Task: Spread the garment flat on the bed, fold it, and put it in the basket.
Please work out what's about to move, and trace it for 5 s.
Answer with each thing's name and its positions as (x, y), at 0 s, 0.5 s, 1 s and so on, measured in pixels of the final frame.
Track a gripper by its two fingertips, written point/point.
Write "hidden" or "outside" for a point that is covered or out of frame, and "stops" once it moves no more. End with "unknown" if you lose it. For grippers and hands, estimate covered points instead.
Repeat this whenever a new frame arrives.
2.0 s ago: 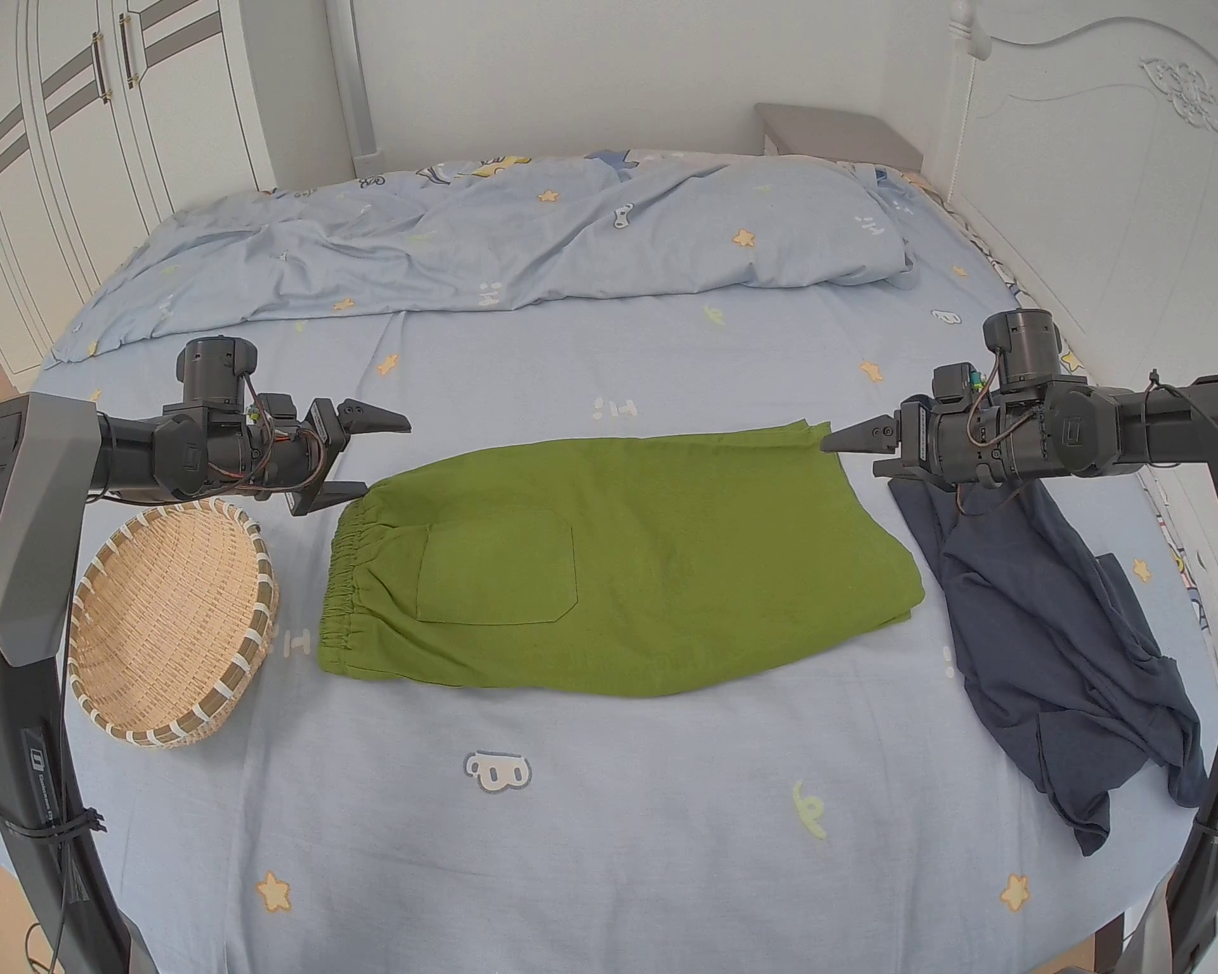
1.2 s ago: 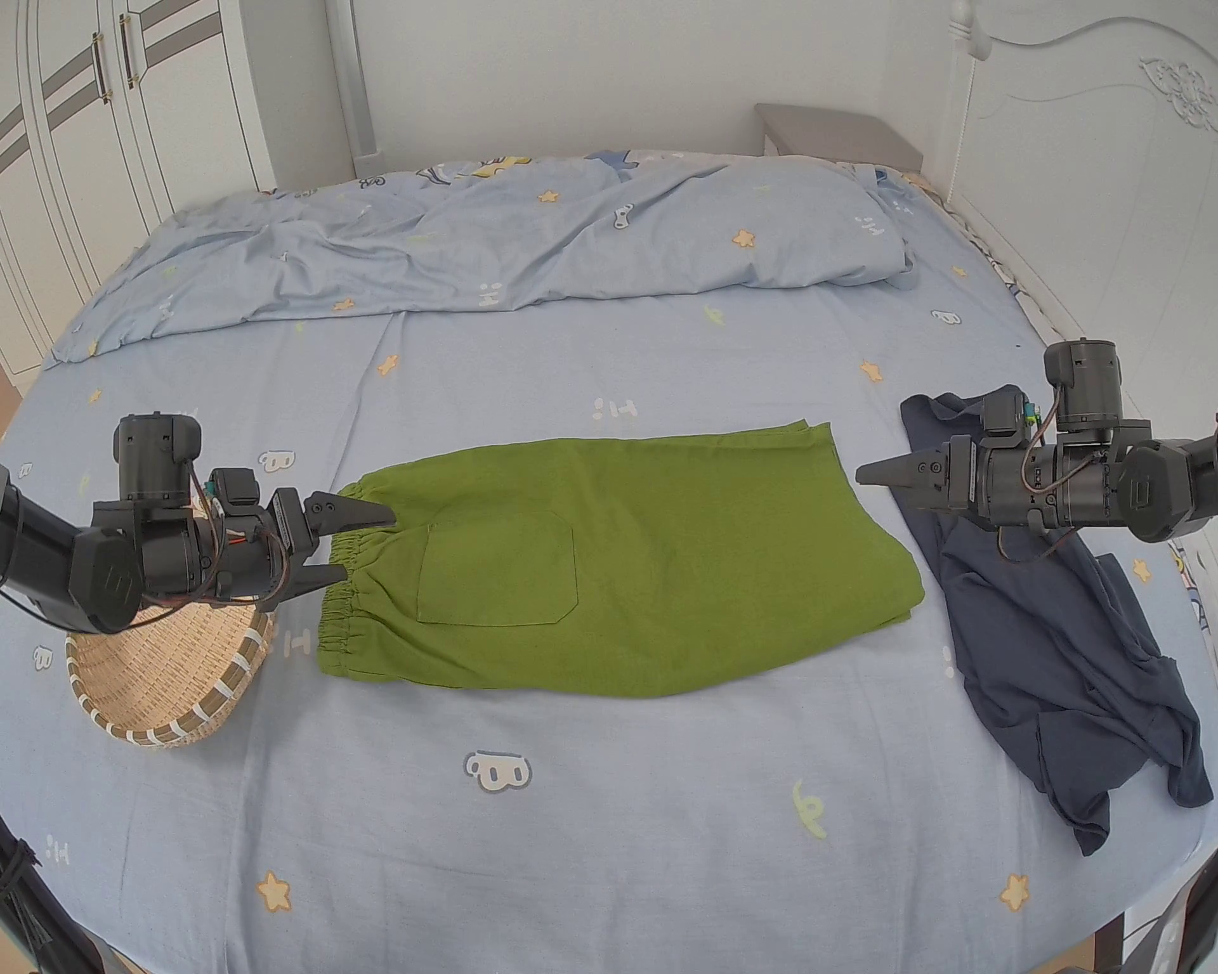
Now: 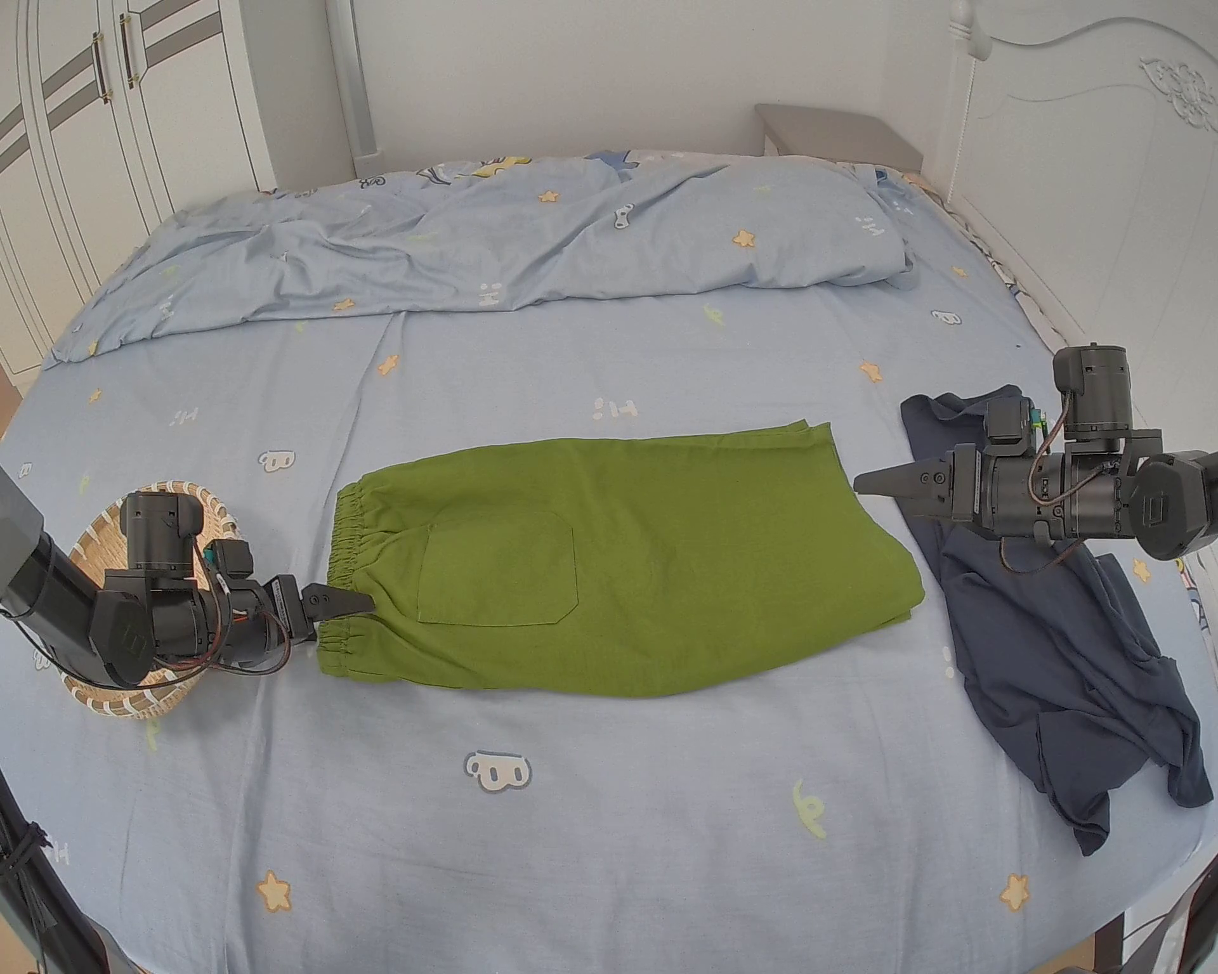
green shorts: (613, 559) (613, 560) (613, 561) (610, 559) (607, 555) (607, 555) (608, 557) (612, 564) (619, 609) (611, 736) (601, 824)
robot's left gripper: (310, 627)/(364, 598) (345, 627)/(394, 592) (361, 620)/(398, 578) (372, 598)/(378, 591) (366, 579)/(372, 571) (366, 578)/(372, 570) (366, 578)/(372, 570) (365, 592)/(371, 584) (343, 603)/(350, 593) (310, 722)/(317, 714) (285, 845)/(292, 841)
robot's right gripper: (852, 488)/(899, 508) (850, 491)/(897, 510) (851, 489)/(899, 509) (863, 502)/(911, 528) (864, 545)/(910, 569) (844, 569)/(881, 601) (845, 572)/(867, 600) (866, 589)/(869, 594) (904, 608)/(907, 613) (907, 794)/(910, 796) (911, 899)/(913, 897)

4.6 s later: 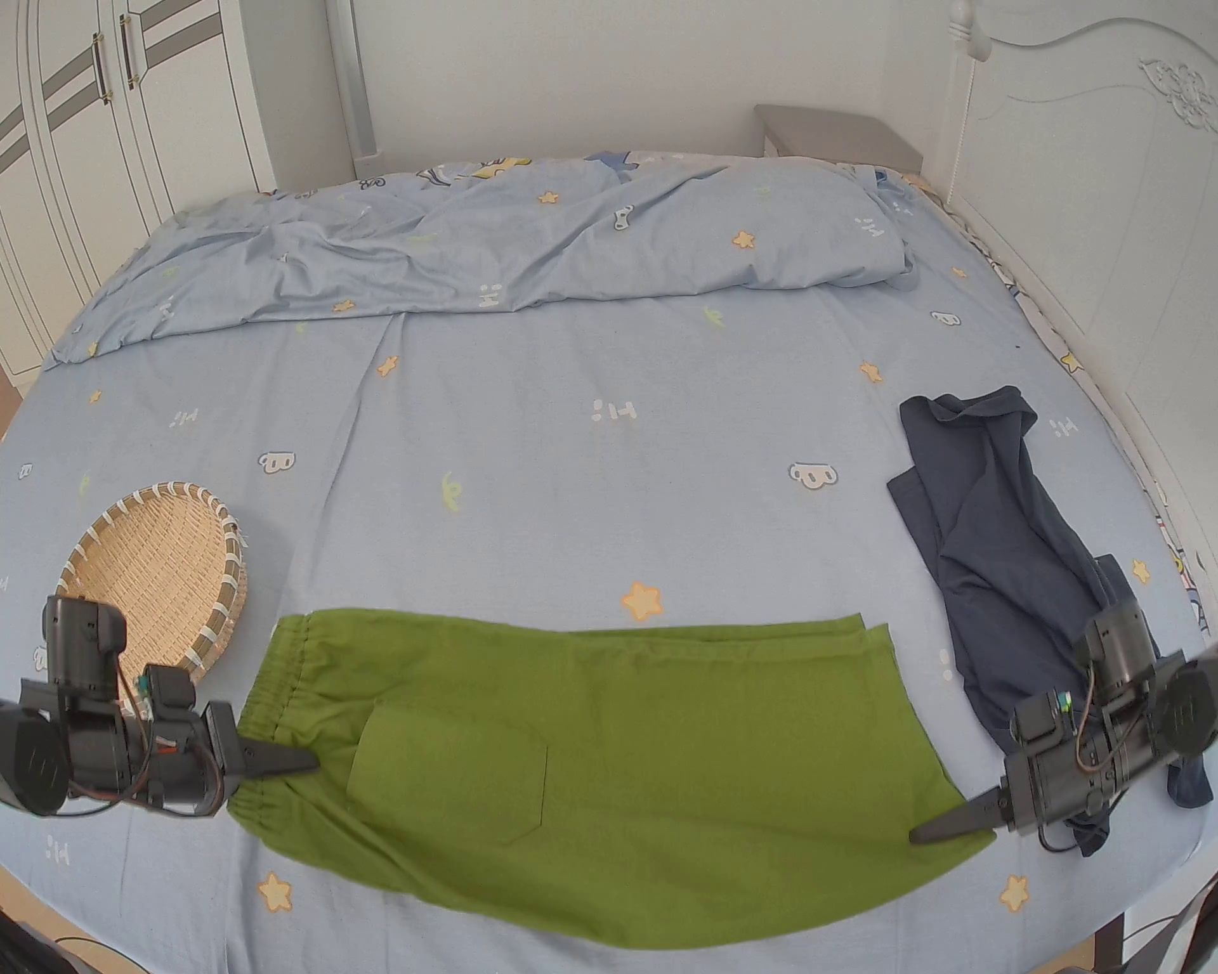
green shorts: (609, 765) (599, 839) (560, 829) (498, 820) (483, 813) (485, 802) (530, 804) (590, 817) (622, 828) stops
robot's left gripper: (301, 757)/(308, 750) (284, 846)/(291, 841) (257, 800)/(263, 796) (189, 760)/(197, 756) (190, 732)/(198, 731) (258, 731)/(266, 739) (410, 764)/(425, 778) (540, 824)/(559, 841) (644, 845)/(664, 860) (667, 815)/(798, 894) (594, 768)/(718, 770)
robot's right gripper: (908, 833)/(911, 834) (910, 904)/(913, 902) (901, 862)/(925, 849) (923, 656)/(950, 665) (929, 626)/(956, 638) (930, 628)/(957, 640) (930, 628)/(957, 640) (926, 632)/(956, 643) stops

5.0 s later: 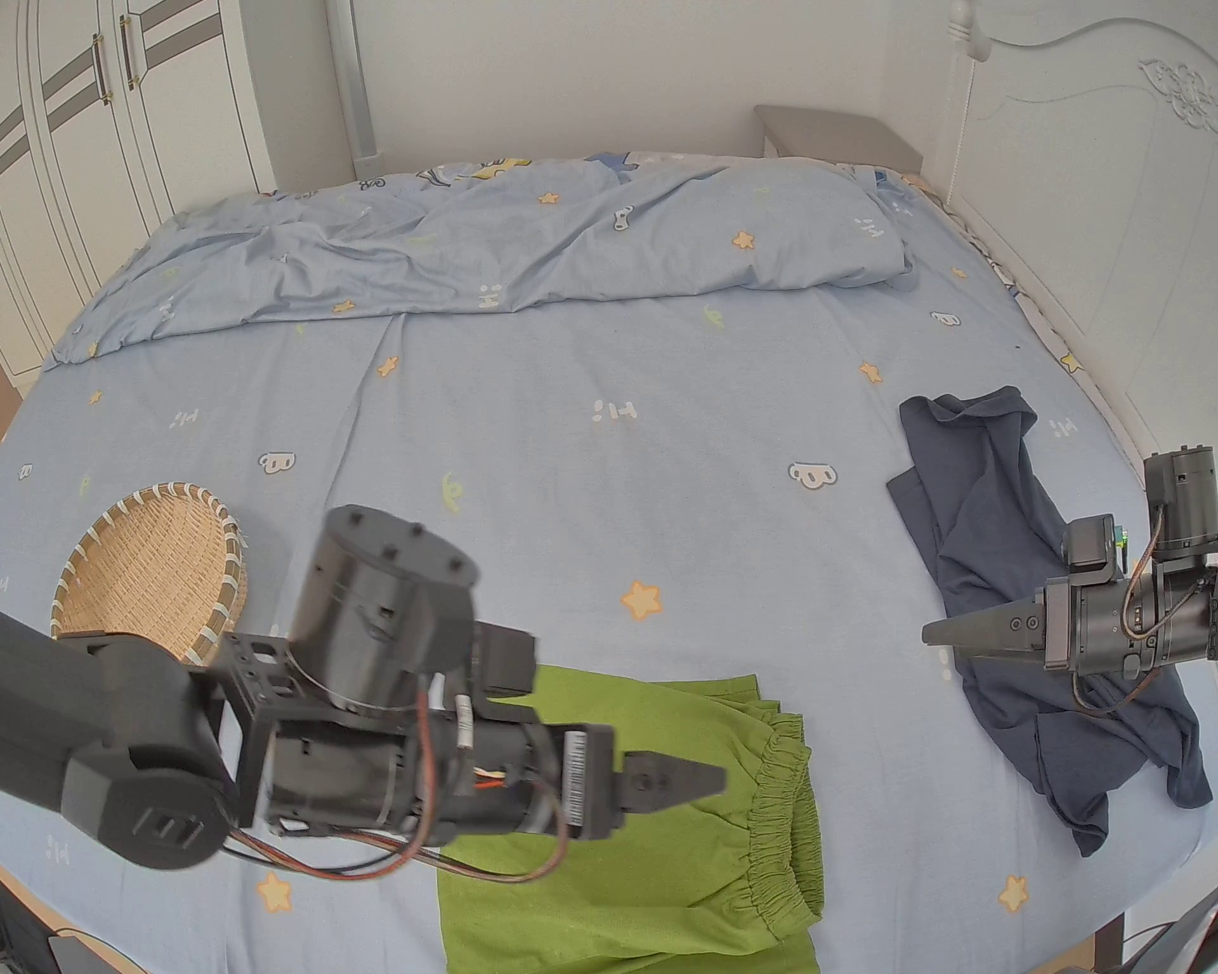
green shorts: (626, 833) (626, 833) (628, 832) (630, 831) (625, 821) (572, 762) (524, 712) (526, 712) (523, 707) (521, 673) (424, 528)
round wicker basket: (150, 599) (150, 599) (150, 599) (150, 599) (150, 599) (150, 599) (161, 602) (203, 610) (257, 618) (265, 628) (265, 628)
robot's left gripper: (594, 768)/(718, 770) (416, 810)/(472, 801) (468, 850)/(526, 843) (530, 841)/(583, 827) (546, 828)/(551, 825) (519, 752)/(525, 748) (472, 666)/(477, 661) (489, 685)/(495, 681) (494, 689)/(500, 686) (505, 663)/(512, 665) (388, 474)/(393, 474)
robot's right gripper: (921, 637)/(954, 648) (929, 631)/(960, 640) (934, 628)/(963, 636) (933, 630)/(963, 638) (934, 622)/(964, 631) (941, 591)/(970, 604) stops

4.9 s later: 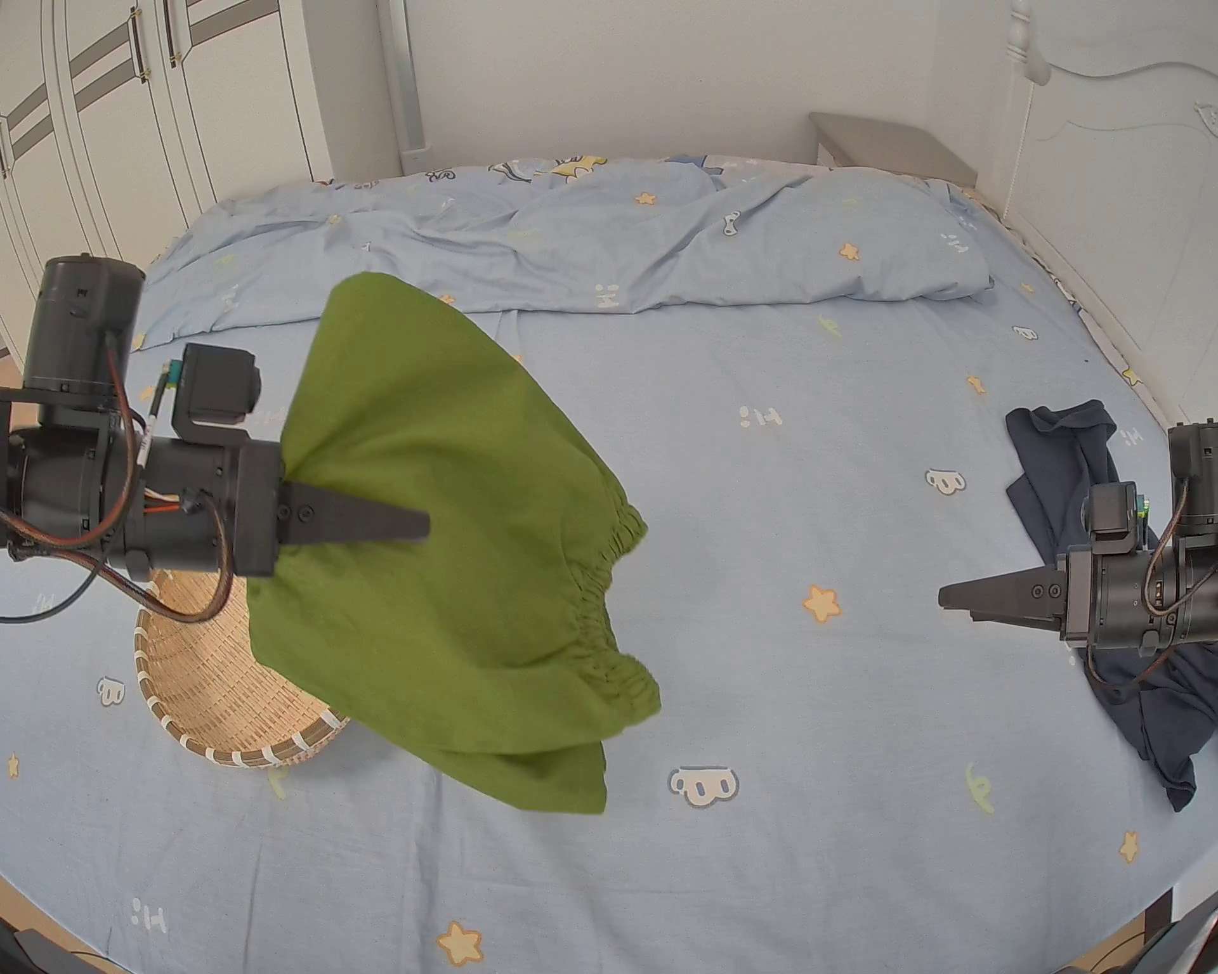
green shorts: (447, 544) (329, 466) (257, 485) (264, 577) (268, 630) stops
robot's left gripper: (412, 507)/(417, 507) (277, 382)/(281, 380) (202, 401)/(206, 397) (193, 524)/(196, 520) (210, 598)/(213, 594) (199, 632)/(237, 579) (111, 605)/(166, 545) (123, 583)/(181, 513) (29, 782)/(55, 781) (55, 809)/(115, 867) (55, 815)/(141, 864)
robot's right gripper: (937, 600)/(967, 611) (939, 598)/(969, 609) (939, 598)/(968, 609) (937, 602)/(966, 612) (929, 614)/(959, 622) (928, 616)/(958, 623) (933, 612)/(961, 619) (957, 660)/(983, 643) (1064, 835)/(1089, 746) (1125, 835)/(1179, 768) (1162, 796)/outside

